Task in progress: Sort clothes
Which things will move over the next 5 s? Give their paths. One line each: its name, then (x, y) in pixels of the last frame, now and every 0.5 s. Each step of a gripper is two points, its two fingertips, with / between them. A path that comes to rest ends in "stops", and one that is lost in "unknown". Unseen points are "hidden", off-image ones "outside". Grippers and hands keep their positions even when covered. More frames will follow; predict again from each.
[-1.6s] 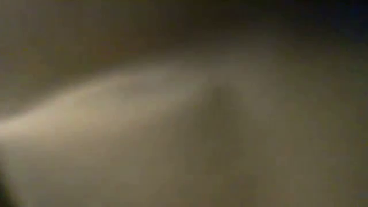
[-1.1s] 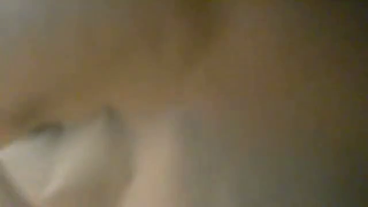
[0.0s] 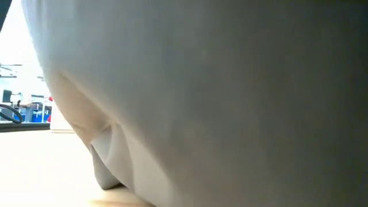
khaki trousers: (216, 95) (217, 94) (218, 92) (224, 87) (232, 80) (219, 92) (221, 92) (221, 89) (230, 74) (232, 57) (234, 40)

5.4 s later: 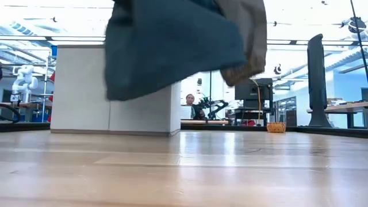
beige fabric storage bin: (116, 89) (116, 89) (116, 89) (116, 89) (116, 89) (118, 88) (128, 81) (139, 74) (145, 70) stops
khaki trousers: (236, 26) (204, 17) (173, 8) (154, 8) (155, 22) (156, 32) (161, 23) (167, 14) (179, 9) (193, 9) (194, 9)
dark blue-grey garment: (168, 43) (154, 39) (140, 34) (132, 32) hidden hidden hidden hidden hidden hidden hidden

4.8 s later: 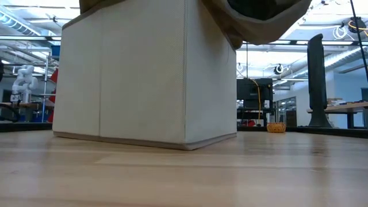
beige fabric storage bin: (146, 70) (145, 70) (146, 67) (168, 75) (183, 78) stops
khaki trousers: (194, 9) (194, 9) (199, 7) (206, 16) (209, 18) (210, 18) (210, 18) (210, 18) (208, 18) (197, 17) (189, 17)
right gripper: outside outside outside outside outside outside outside (270, 26)/(279, 12) (259, 17)/(265, 8) (238, 9)/(242, 5) (221, 6)/(225, 3)

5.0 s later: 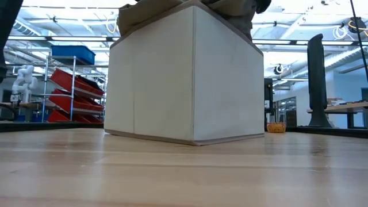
beige fabric storage bin: (185, 78) (185, 78) (185, 78) (182, 79) (182, 78) (184, 78) (185, 78) (186, 78) (186, 78) (198, 76) (210, 73)
khaki trousers: (189, 17) (187, 17) (185, 18) (177, 23) (176, 26) (174, 27) (172, 28) (177, 28) (178, 28) (189, 25) (200, 23)
left gripper: outside outside outside outside outside outside (148, 26)/(155, 23) (156, 21)/(162, 18) outside outside outside
right gripper: (221, 6)/(225, 3) (219, 7)/(222, 3) (207, 13)/(209, 9) (195, 28)/(198, 24) (188, 36)/(191, 32) outside outside (201, 20)/(204, 16) (213, 25)/(216, 16) (227, 29)/(230, 20) (238, 32)/(241, 24)

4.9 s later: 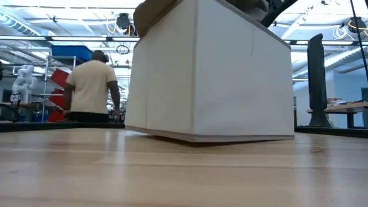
khaki trousers: (200, 23) (200, 23) (199, 25) (198, 38) (198, 42) (198, 42) (198, 42) (197, 41) (199, 43) stops
left gripper: outside outside outside (175, 44)/(181, 41) (173, 49)/(179, 46) (171, 47)/(177, 44) (168, 44)/(174, 41) (168, 36)/(174, 33) (180, 25)/(185, 22) outside outside
right gripper: (239, 32)/(241, 24) (238, 32)/(241, 24) (233, 34)/(236, 26) (220, 42)/(223, 37) (214, 39)/(218, 36) (212, 34)/(216, 31) (210, 28)/(215, 25) (212, 28)/(216, 25) (227, 43)/(232, 42) (233, 51)/(239, 52) (229, 49)/(234, 50)

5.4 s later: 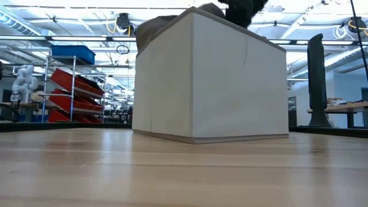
khaki trousers: (199, 45) (200, 45) (200, 45) (200, 47) (200, 53) (199, 51) (198, 46) (198, 45) (198, 45) (200, 46) (204, 46)
left gripper: outside outside (179, 33)/(184, 31) (194, 30)/(198, 27) outside outside outside outside (153, 37)/(157, 34) (150, 64)/(154, 62) (149, 72)/(153, 70)
right gripper: (225, 47)/(230, 49) outside outside (202, 32)/(207, 33) (216, 58)/(220, 60) (221, 49)/(226, 51) (237, 25)/(240, 27) (263, 48)/(267, 49) (275, 72)/(280, 73) (273, 67)/(277, 68) (267, 62)/(272, 63)

